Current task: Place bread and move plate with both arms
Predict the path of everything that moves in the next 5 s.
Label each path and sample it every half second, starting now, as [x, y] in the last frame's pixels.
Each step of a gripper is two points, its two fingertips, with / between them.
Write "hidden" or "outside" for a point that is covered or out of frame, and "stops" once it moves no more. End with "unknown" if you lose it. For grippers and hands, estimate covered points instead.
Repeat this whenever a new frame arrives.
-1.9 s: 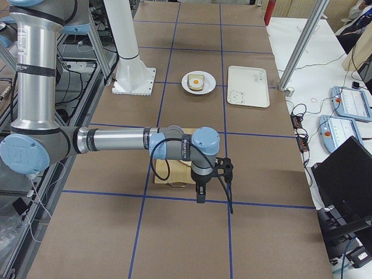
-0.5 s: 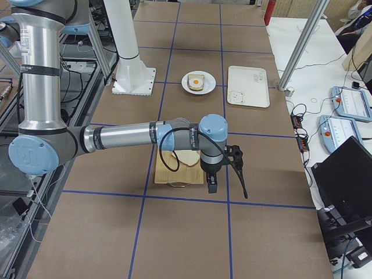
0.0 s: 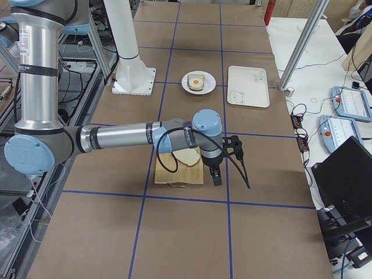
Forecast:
plain bread slice: [187, 156] [187, 156] [187, 156] [187, 156] [187, 156] [187, 156] [187, 156] [187, 155] [188, 152] [191, 144] [200, 130]
robot's right gripper: [213, 164]/[217, 183] [209, 153]/[208, 172] [198, 151]/[193, 169] [191, 153]/[184, 168] [188, 153]/[184, 164] [187, 155]/[183, 164] [186, 157]/[183, 166] [185, 160]/[183, 163] [184, 158]/[183, 159] [188, 146]/[188, 147] [197, 133]/[197, 133]

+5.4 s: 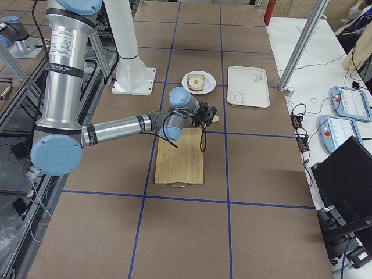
plain bread slice: [210, 118] [215, 94] [210, 87] [204, 82] [198, 77] [198, 81] stops
robot's left gripper: outside outside outside outside outside outside outside outside [221, 8]/[218, 9] [215, 24]/[214, 23] [209, 46]/[209, 45]
robot's right gripper: [207, 117]/[207, 117] [210, 95]/[210, 95] [201, 81]/[201, 81] [195, 75]/[194, 75] [193, 77]/[193, 78] [194, 77]/[188, 81] [199, 69]/[189, 78] [217, 77]/[210, 86] [228, 102]/[227, 113] [215, 144]/[219, 161] [192, 174]/[196, 194]

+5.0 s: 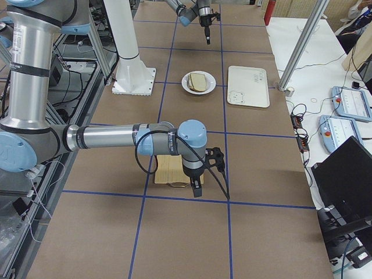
plain bread slice: [198, 82] [198, 82] [198, 82] [198, 82] [197, 82] [197, 83] [197, 83] [206, 78] [216, 74] [233, 75] [245, 77]
round white plate: [199, 83] [199, 83] [199, 83] [199, 83] [199, 83] [198, 83] [198, 83] [207, 79] [215, 75] [232, 76] [244, 78]
bread slice with fried egg: [196, 83] [196, 83] [196, 83] [196, 83] [196, 83] [196, 83] [196, 83] [204, 79] [212, 76] [229, 77] [241, 79]
robot's left gripper: [209, 44]/[209, 43] [202, 62]/[202, 61] [194, 72]/[194, 71] [193, 74]/[193, 74] [194, 75]/[194, 75] [194, 76]/[194, 76] [194, 75]/[194, 75] [194, 72]/[195, 72] [206, 67]/[206, 67] [226, 70]/[227, 70] [239, 73]/[239, 73]
robot's right gripper: [193, 173]/[197, 193] [189, 176]/[193, 196] [188, 176]/[192, 196] [188, 176]/[192, 196] [188, 176]/[191, 197] [187, 177]/[191, 197] [187, 177]/[191, 197] [187, 177]/[190, 197] [186, 178]/[189, 199] stops

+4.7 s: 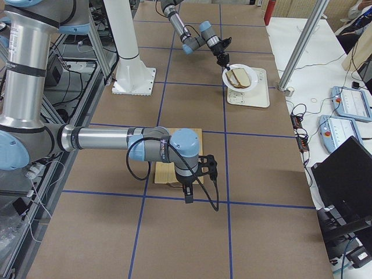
plain bread slice: [241, 77] [247, 78] [253, 79] stops
round white plate: [240, 78] [246, 79] [252, 80] stops
bread slice with fried egg: [237, 78] [243, 79] [249, 80] stops
robot's left gripper: [233, 72]/[233, 72] [240, 73]/[241, 73] [238, 71]/[241, 70] [226, 64]/[230, 63] [224, 46]/[224, 48] [222, 21]/[219, 26] [217, 1]/[213, 7] outside outside outside outside

